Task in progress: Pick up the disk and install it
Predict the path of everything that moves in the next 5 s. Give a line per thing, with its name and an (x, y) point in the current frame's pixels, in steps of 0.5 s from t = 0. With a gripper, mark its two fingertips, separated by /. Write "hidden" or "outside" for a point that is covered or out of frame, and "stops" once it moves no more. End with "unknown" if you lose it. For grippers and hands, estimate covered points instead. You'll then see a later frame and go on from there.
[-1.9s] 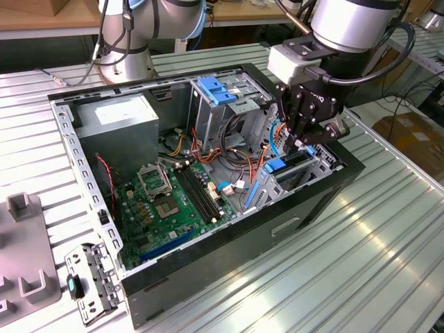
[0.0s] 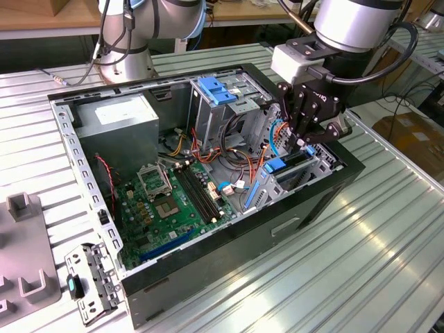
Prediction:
black SATA power connector with coloured wires: (287, 149) (288, 149) (289, 149) (295, 146) (301, 141) (302, 137) (302, 129) (302, 128) (304, 126) stops
gripper: (293, 149)/(293, 149) (293, 149)/(293, 149) (294, 148)/(295, 149) (302, 145)/(302, 145) (307, 140)/(307, 140) (307, 137)/(307, 137) (305, 130)/(305, 130) (305, 126)/(305, 126) (306, 125)/(306, 125) (307, 121)/(308, 121) (308, 120)/(308, 121)

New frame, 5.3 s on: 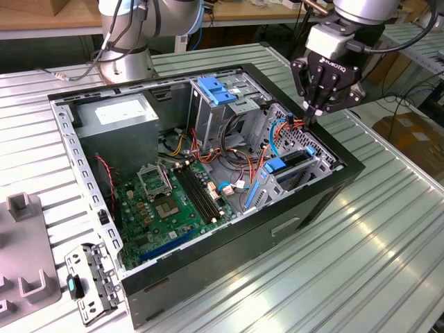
gripper: (308, 120)/(309, 120) (312, 118)/(312, 118) (316, 115)/(317, 115) (316, 113)/(319, 114) (314, 110)/(322, 113) (312, 110)/(323, 114) (311, 111)/(322, 115) (310, 112)/(321, 115) stops

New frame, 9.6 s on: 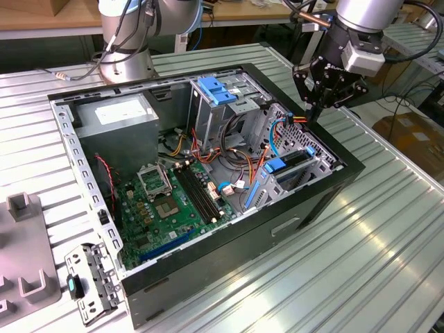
black SATA power connector with coloured wires: (309, 120) (309, 120) (309, 122) (306, 123) (304, 124) stops
gripper: (309, 117)/(313, 117) (309, 117)/(313, 118) (309, 118)/(312, 119) (305, 119)/(309, 120) (304, 120)/(308, 121) (304, 120)/(308, 121) (303, 121)/(306, 122) stops

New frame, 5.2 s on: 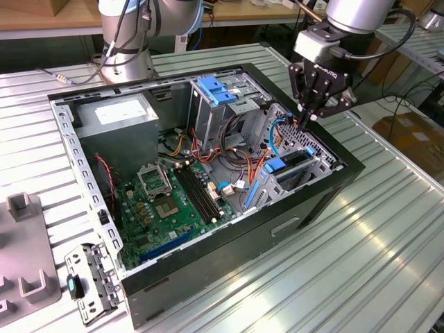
black SATA power connector with coloured wires: (301, 125) (300, 126) (300, 127) (299, 128) (299, 129) (298, 131) (298, 132) (296, 137) (295, 141) (295, 144) (295, 146)
gripper: (303, 123)/(306, 125) (303, 123)/(305, 125) (302, 124)/(304, 126) (301, 124)/(303, 127) (301, 124)/(303, 127) (302, 126)/(304, 129) (301, 128)/(304, 131) (299, 132)/(301, 134) (298, 138)/(301, 140) (300, 141)/(302, 144) (299, 143)/(302, 145)

